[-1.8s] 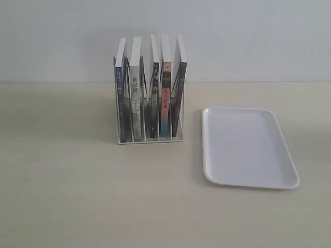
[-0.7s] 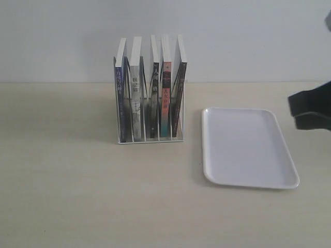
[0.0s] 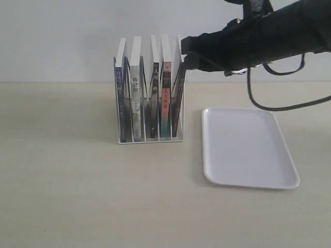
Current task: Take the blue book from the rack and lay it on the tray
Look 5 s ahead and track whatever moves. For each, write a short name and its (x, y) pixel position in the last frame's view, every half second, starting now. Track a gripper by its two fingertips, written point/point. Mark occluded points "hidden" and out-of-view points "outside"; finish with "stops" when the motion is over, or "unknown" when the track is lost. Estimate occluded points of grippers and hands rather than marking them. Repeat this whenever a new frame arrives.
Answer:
white-grey book: (136, 89) (136, 89) (136, 89) (132, 89) (129, 89) (128, 89) (128, 89) (128, 89) (129, 89) stops
dark brown book: (179, 86) (179, 86) (179, 86) (176, 84) (173, 83) (173, 86) (175, 88) stops
robot's right gripper: (184, 64)/(207, 67) (175, 62)/(197, 65) (174, 60)/(196, 64) (174, 63)/(183, 65) (170, 54)/(178, 55) (169, 50)/(177, 51) (161, 37)/(182, 41) (132, 39)/(155, 42) (135, 58)/(157, 60) (138, 58)/(159, 61) (135, 67)/(156, 69)

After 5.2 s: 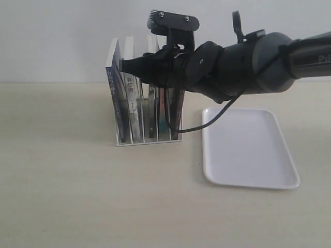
black book: (152, 87) (148, 86) (147, 81) (146, 76) (148, 81) (152, 92) (154, 98) stops
robot's right gripper: (140, 68)/(155, 69) (144, 67)/(152, 67) (143, 57)/(150, 58) (143, 43)/(150, 43) (143, 48)/(150, 48) (129, 44)/(159, 44) (102, 38)/(128, 36) (84, 59)/(115, 56) (87, 60)/(117, 57) (80, 54)/(112, 52) (81, 67)/(109, 65)

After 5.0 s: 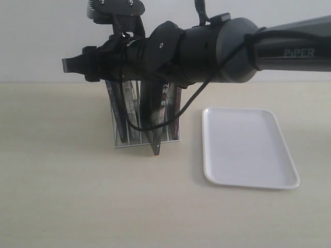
blue book: (115, 90) (116, 90) (117, 90) (113, 88) (108, 74) (105, 45) (143, 26) (216, 14) (290, 3) (290, 29) (284, 58)
pink and teal book: (162, 86) (163, 86) (163, 86) (161, 86) (156, 86) stops
dark brown book: (175, 88) (176, 88) (177, 88) (175, 88) (170, 87) stops
robot's right gripper: (81, 65)/(109, 63) (86, 72)/(113, 70) (97, 74)/(112, 73) (101, 72)/(111, 71) (92, 40)/(99, 39) outside outside outside outside outside outside

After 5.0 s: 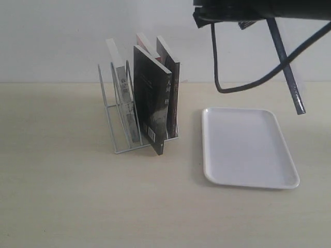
blue book: (284, 60) (286, 90) (273, 119) (265, 129) (262, 128) (260, 130) (256, 135) (250, 146) stops
robot's right gripper: outside (255, 33)/(263, 28) (239, 68)/(246, 64) (237, 82)/(243, 79) (233, 84)/(239, 81) (222, 90)/(239, 80) (207, 95)/(235, 80) (239, 60)/(271, 40) outside outside (263, 97)/(263, 97)

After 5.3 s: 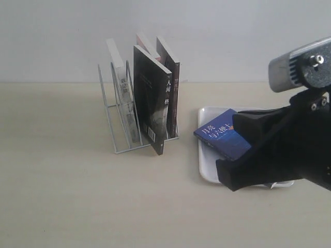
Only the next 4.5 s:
robot's right gripper: (237, 118)/(237, 118) (244, 119)/(244, 119) (314, 138)/(314, 138) outside outside outside outside stops

